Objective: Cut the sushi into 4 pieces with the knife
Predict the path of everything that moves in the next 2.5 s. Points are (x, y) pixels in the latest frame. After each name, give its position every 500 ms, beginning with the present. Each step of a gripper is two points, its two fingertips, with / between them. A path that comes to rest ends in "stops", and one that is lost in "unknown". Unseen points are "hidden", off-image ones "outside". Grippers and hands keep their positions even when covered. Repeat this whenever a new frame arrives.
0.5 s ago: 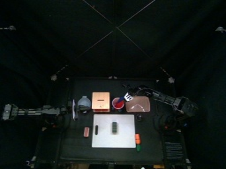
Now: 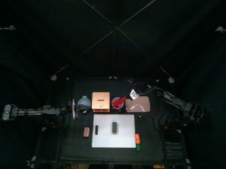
red plastic knife: (121, 101) (123, 98) (118, 108) (112, 111) stops
left gripper: (90, 107)/(90, 108) (89, 103)/(88, 105) (91, 103)/(91, 109) (99, 108)/(99, 114) (102, 110)/(103, 115) (105, 110)/(105, 115)
right gripper: (125, 98)/(126, 99) (130, 98)/(130, 99) (126, 107)/(126, 108) (125, 110)/(125, 112) stops

